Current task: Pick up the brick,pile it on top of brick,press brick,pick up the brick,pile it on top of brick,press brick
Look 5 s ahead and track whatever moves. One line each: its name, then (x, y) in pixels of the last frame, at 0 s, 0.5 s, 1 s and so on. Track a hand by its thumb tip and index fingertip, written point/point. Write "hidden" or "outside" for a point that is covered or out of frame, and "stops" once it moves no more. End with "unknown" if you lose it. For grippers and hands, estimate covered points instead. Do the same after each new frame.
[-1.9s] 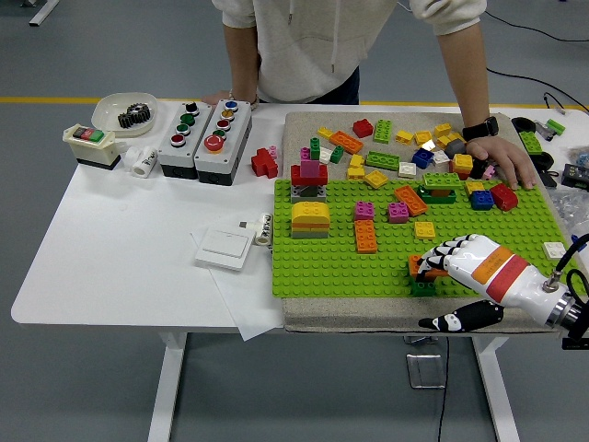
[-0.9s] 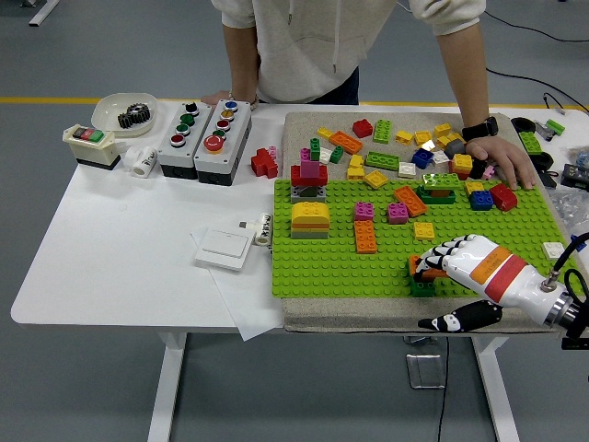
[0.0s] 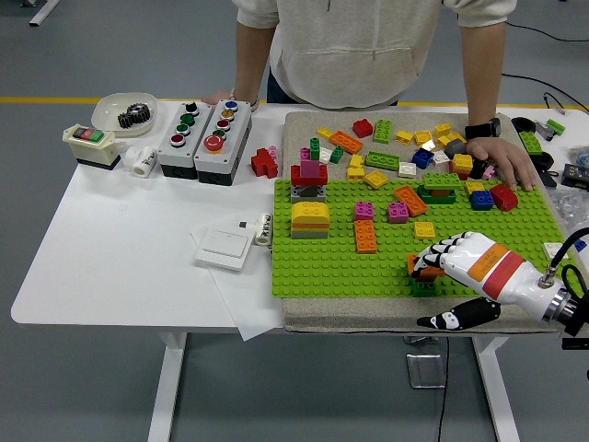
white robot hand: (418, 322)/(414, 276) (418, 321)/(414, 275) (417, 322)/(413, 276) (415, 323)/(411, 277) (413, 323)/(409, 277) (412, 325)/(409, 278) (411, 326)/(409, 279) (412, 327)/(409, 280) (413, 325)/(409, 278) (422, 297)/(421, 250) (441, 252)/(444, 210)
human hand on the right: (481, 157)/(514, 189) (481, 157)/(514, 189) (481, 157)/(514, 189) (481, 157)/(514, 189) (481, 157)/(514, 190) (481, 157)/(513, 190) (481, 158)/(513, 190) (482, 158)/(513, 190) (484, 156)/(511, 188) (461, 160)/(475, 188) (423, 176)/(424, 199)

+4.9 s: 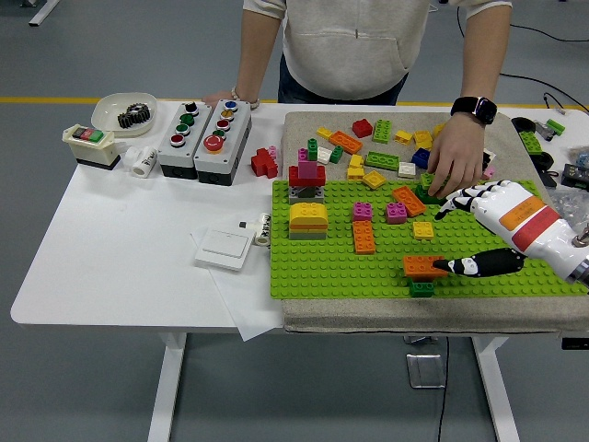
square magenta brick: (397, 214) (397, 214) (469, 227) (477, 243) stops
white robot hand: (433, 264)/(436, 218) (471, 203)/(475, 175) (482, 197)/(497, 153) (488, 193)/(507, 146) (488, 215)/(502, 168) (491, 234)/(496, 186) (480, 247)/(483, 206) (472, 254)/(476, 220) (470, 255)/(475, 225) (470, 257)/(476, 231) (470, 257)/(480, 232)
human hand on the left: (202, 99)/(216, 110) (202, 99)/(216, 110) (202, 99)/(216, 110) (202, 99)/(216, 110) (202, 99)/(216, 110) (205, 100)/(217, 110) (279, 117)/(284, 131) (352, 133)/(349, 150) (355, 128)/(345, 145) (357, 129)/(350, 142) (378, 129)/(378, 139)
human hand on the right: (431, 171)/(432, 193) (390, 197)/(394, 222) (466, 217)/(474, 234) (463, 177)/(480, 192) (442, 171)/(446, 193) (436, 169)/(451, 185) (397, 146)/(413, 157) (361, 127)/(372, 137) (363, 126)/(373, 137) (386, 124)/(399, 137) (447, 153)/(480, 163)

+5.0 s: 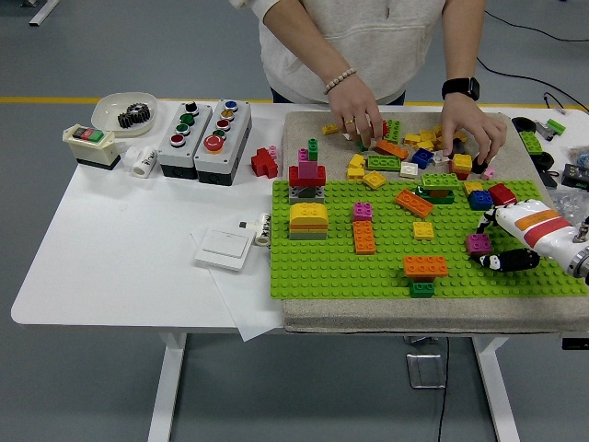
square magenta brick: (479, 244) (480, 242) (480, 238) (484, 231) (466, 220) (444, 241) (435, 251) (431, 253) (428, 255) (426, 257) (421, 261)
square yellow brick: (462, 163) hidden (443, 100) (452, 96) (472, 141) hidden hidden hidden hidden hidden (479, 187)
square red brick: (461, 172) hidden (470, 94) (466, 89) (505, 127) (515, 168) (515, 177) (515, 177) (515, 177) (515, 177) (518, 181)
white robot hand: (470, 257)/(480, 232) (471, 250)/(482, 230) (472, 245)/(484, 227) (477, 239)/(491, 220) (459, 229)/(471, 209) (438, 252)/(446, 228) (430, 262)/(437, 238) (426, 263)/(433, 240) (424, 265)/(429, 241) (421, 267)/(426, 244) (418, 269)/(422, 246)
human hand on the left: (378, 129)/(378, 139) (462, 95)/(463, 110) (444, 90)/(445, 113) (453, 87)/(457, 109) (483, 136)/(491, 149) (492, 180)/(500, 190) (496, 192)/(505, 203) (492, 188)/(499, 196) (487, 184)/(493, 191) (485, 183)/(490, 190) (477, 190)/(479, 199)
human hand on the right: (447, 153)/(480, 163) (453, 88)/(463, 112) (463, 90)/(474, 106) (451, 81)/(463, 105) (495, 120)/(503, 143) (504, 162)/(520, 189) (503, 171)/(520, 203) (502, 176)/(519, 205) (500, 180)/(518, 207) (498, 181)/(517, 208) (496, 185)/(518, 211)

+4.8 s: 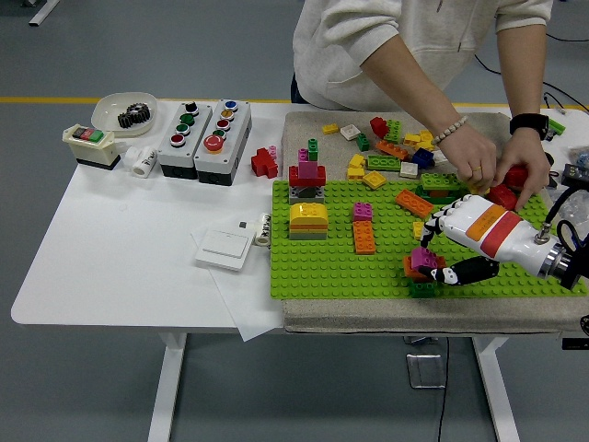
square yellow brick: (479, 187) hidden hidden hidden hidden hidden hidden (451, 220) stops
square red brick: (515, 177) (521, 188) (532, 189) (530, 205) (522, 205) (523, 210) (523, 212) hidden (523, 212) stops
flat orange brick: (414, 203) (414, 203) (414, 203) (414, 203) (414, 203) (414, 203) (395, 209) (387, 212) stops
white robot hand: (419, 269)/(423, 246) (416, 270)/(420, 247) (415, 271)/(419, 248) (415, 269)/(419, 246) (414, 267)/(419, 244) (414, 265)/(418, 242) (414, 263)/(418, 240) (416, 255)/(421, 231) (421, 263)/(424, 231) (422, 273)/(422, 229) (422, 285)/(415, 229)
human hand on the left: (483, 180)/(487, 188) (468, 205)/(467, 215) (462, 180)/(453, 195) (394, 123)/(391, 140) (385, 129)/(381, 144) (402, 174)/(401, 189) (392, 193)/(384, 206) (378, 160)/(368, 167) (339, 109)/(334, 119) (291, 93)/(286, 103) (256, 91)/(243, 100)
human hand on the right: (496, 182)/(516, 209) (497, 190)/(519, 214) (517, 181)/(544, 206) (519, 202)/(544, 211) (506, 184)/(524, 205) (508, 177)/(529, 189) (494, 173)/(517, 180) (487, 146)/(510, 153) (444, 104)/(460, 110) (416, 95)/(429, 102) (408, 110)/(418, 121)

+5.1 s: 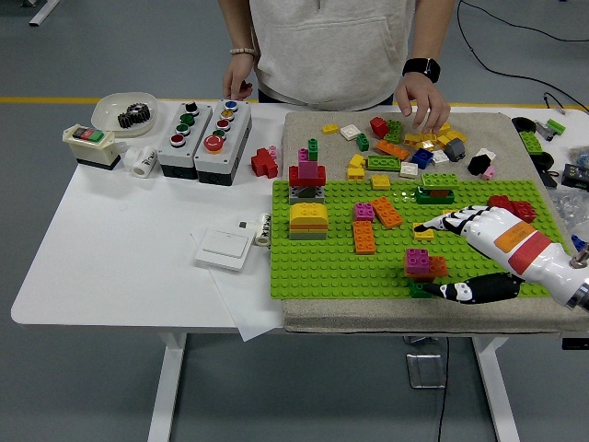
white robot hand: (422, 287)/(414, 229) (423, 295)/(413, 225) (416, 301)/(409, 249) (409, 313)/(403, 265) (408, 315)/(405, 273) (411, 315)/(409, 275) (412, 313)/(410, 276) (412, 315)/(410, 278) (411, 318)/(410, 279) stops
human hand on the left: (249, 91)/(235, 99) (214, 103)/(225, 112) (214, 103)/(225, 112) (214, 103)/(225, 112) (214, 103)/(225, 112) (214, 103)/(225, 112) (214, 103)/(225, 112) (214, 103)/(225, 112) (213, 101)/(224, 111) (209, 93)/(219, 102) outside
human hand on the right: (407, 113)/(416, 125) (382, 133)/(395, 148) (382, 130)/(387, 157) (382, 130)/(387, 155) (382, 130)/(386, 154) (382, 130)/(386, 154) (382, 130)/(386, 154) (382, 130)/(386, 154) (382, 129)/(386, 152) (380, 124)/(390, 140) (273, 70)/(285, 73)

